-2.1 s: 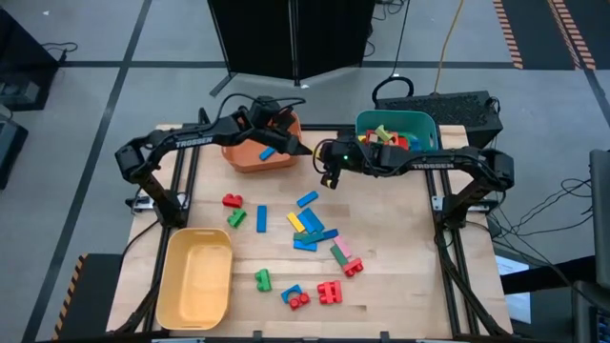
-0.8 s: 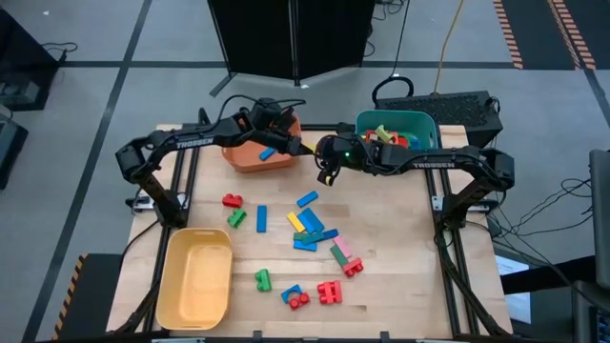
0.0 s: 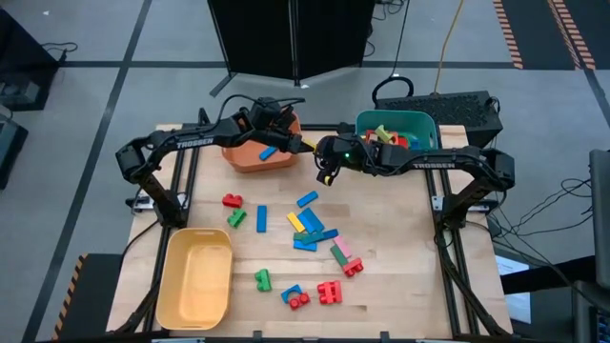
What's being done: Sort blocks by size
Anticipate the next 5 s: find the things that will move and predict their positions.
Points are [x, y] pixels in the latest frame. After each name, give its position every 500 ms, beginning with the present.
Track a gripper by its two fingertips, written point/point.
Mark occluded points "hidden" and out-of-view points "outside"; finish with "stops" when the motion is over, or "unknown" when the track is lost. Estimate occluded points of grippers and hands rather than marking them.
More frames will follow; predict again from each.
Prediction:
yellow rectangular block: [311, 145] [300, 137] hidden hidden [286, 146] stops
blue rectangular block: [307, 199] [307, 199] [307, 199] [307, 199] [307, 199] [307, 198] [305, 194] [302, 177] [301, 162] [302, 157] [302, 152]
robot's left gripper: [311, 148]/[311, 148] [300, 137]/[301, 137] [276, 142]/[278, 143] [264, 141]/[268, 144] [264, 140]/[269, 144] [270, 147]/[275, 152] [276, 155]/[281, 159] [276, 151]/[281, 153] [291, 161]/[296, 162] [289, 154]/[293, 154] [293, 150]/[298, 150]
robot's right gripper: [314, 154]/[317, 147] [319, 166]/[324, 154] [312, 188]/[313, 177] [310, 204]/[309, 194] [311, 200]/[308, 189] [312, 202]/[309, 191] [310, 198]/[309, 194] [306, 178]/[306, 172] [303, 164]/[304, 157] [304, 163]/[305, 156] [304, 155]/[306, 149]

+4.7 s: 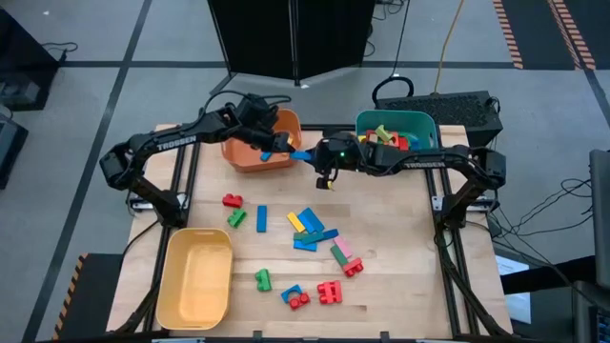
blue rectangular block: [301, 155] [302, 151] [302, 151] [295, 140] [264, 152] [255, 157] [254, 157] [254, 157] hidden hidden hidden
robot's left gripper: [289, 151]/[294, 151] [294, 150]/[298, 151] [296, 150]/[297, 150] [290, 141]/[291, 141] [261, 146]/[262, 146] [254, 144]/[258, 147] [253, 144]/[258, 147] [255, 144]/[259, 149] [258, 148]/[262, 152] [263, 153]/[266, 158] [266, 160]/[270, 165]
robot's right gripper: [305, 158]/[306, 152] [303, 154]/[304, 147] [303, 154]/[305, 147] [306, 159]/[309, 150] [311, 178]/[313, 169] [301, 193]/[303, 185] [301, 202]/[304, 193] [317, 228]/[317, 219] [331, 238]/[330, 228] stops

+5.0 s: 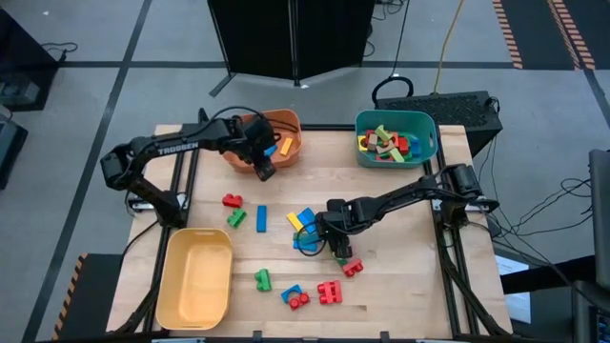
dark blue rectangular block: hidden hidden [312, 195] [307, 186] [300, 171] [299, 167] [298, 164] [296, 161] [285, 152] [272, 142] [270, 144]
robot's left gripper: [266, 160]/[270, 165] [269, 167]/[273, 171] [283, 171]/[286, 174] [289, 170]/[292, 172] [291, 168]/[294, 170] [295, 163]/[298, 166] [295, 165]/[296, 165] [292, 156]/[293, 157] [281, 149]/[282, 149] [269, 140]/[270, 141] [266, 139]/[269, 141]
robot's right gripper: [331, 239]/[330, 230] [328, 227]/[328, 221] [318, 207]/[320, 201] [307, 188]/[309, 183] [302, 175]/[305, 169] [300, 171]/[303, 165] [300, 171]/[303, 165] [301, 173]/[305, 164] [305, 188]/[310, 177] [305, 200]/[309, 189] [308, 207]/[312, 195]

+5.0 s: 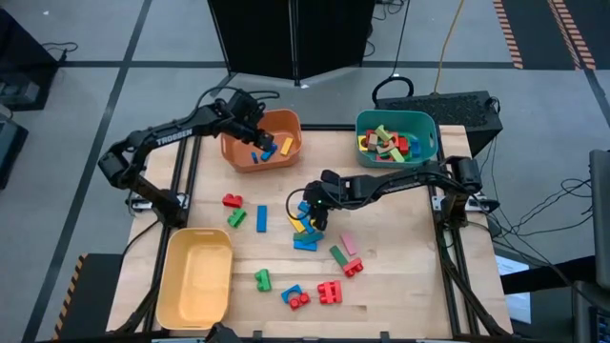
blue rectangular block: [311, 211] [310, 211] [310, 211] [309, 212] [301, 193] [293, 172] [291, 172] [289, 171] [288, 168] [288, 162] [287, 161]
robot's left gripper: [266, 139]/[269, 141] [263, 141]/[268, 143] [266, 145]/[271, 147] [270, 148]/[274, 150] [275, 156]/[279, 157] [278, 162]/[281, 163] [278, 164]/[283, 165] [279, 167]/[285, 170] [280, 167]/[285, 170] [284, 164]/[288, 166] [286, 165]/[287, 166]
robot's right gripper: [308, 207]/[312, 195] [309, 216]/[312, 205] [312, 217]/[316, 207] [312, 215]/[315, 209] [305, 199]/[308, 193] [297, 180]/[300, 173] [295, 178]/[298, 171] [292, 176]/[295, 169] [292, 168]/[296, 161] stops

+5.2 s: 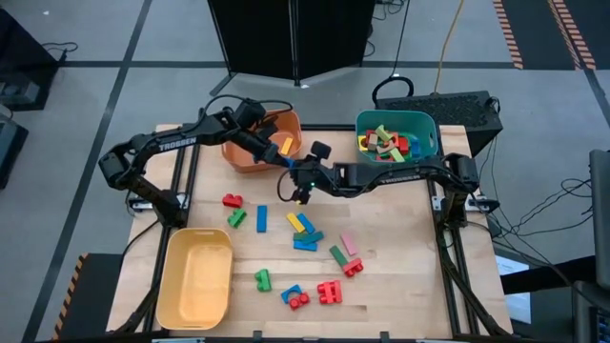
blue rectangular block: [287, 161] [289, 150] [278, 146] [272, 145] [275, 149] [278, 154] stops
blue rectangular block: [306, 223] [306, 223] [306, 223] [306, 223] hidden hidden hidden hidden hidden hidden [286, 180]
robot's left gripper: [286, 164]/[287, 164] [282, 151]/[283, 151] [268, 140]/[270, 141] [260, 143]/[262, 144] [258, 141]/[264, 144] [257, 129]/[263, 132] [254, 127]/[260, 130] [254, 127]/[260, 130] [254, 129]/[260, 133] [258, 139]/[262, 142] [260, 152]/[264, 155]
robot's right gripper: [293, 169]/[297, 161] [295, 177]/[302, 166] [296, 185]/[303, 174] [291, 206]/[297, 195] [291, 214]/[297, 203] [299, 222]/[305, 211] [306, 229]/[312, 218] [310, 221]/[314, 215] [308, 216]/[310, 211] [301, 206]/[304, 201] [292, 187]/[295, 182]

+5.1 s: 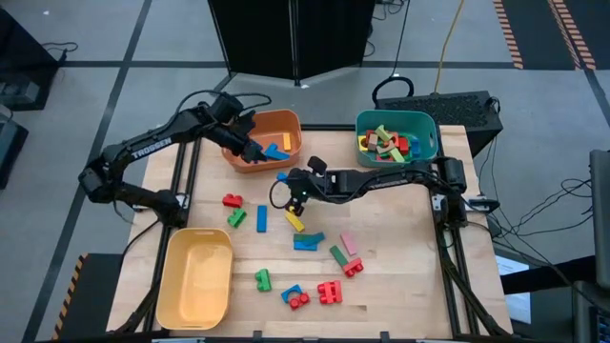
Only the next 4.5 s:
blue rectangular block: [286, 180] [283, 167] [283, 165] [283, 162] [283, 160] [281, 155] [280, 152] [283, 160] [281, 158] [274, 150]
robot's left gripper: [262, 156]/[266, 159] [272, 167]/[275, 170] [278, 164]/[282, 167] [276, 154]/[280, 156] [275, 156]/[279, 158] [274, 158]/[278, 160] [276, 156]/[280, 158] [279, 155]/[282, 157] [280, 157]/[281, 158] [276, 149]/[277, 150]
robot's right gripper: [290, 184]/[293, 180] [287, 172]/[290, 168] [287, 171]/[289, 166] [288, 168]/[291, 163] [287, 166]/[290, 161] [286, 163]/[289, 158] [286, 158]/[289, 153] stops

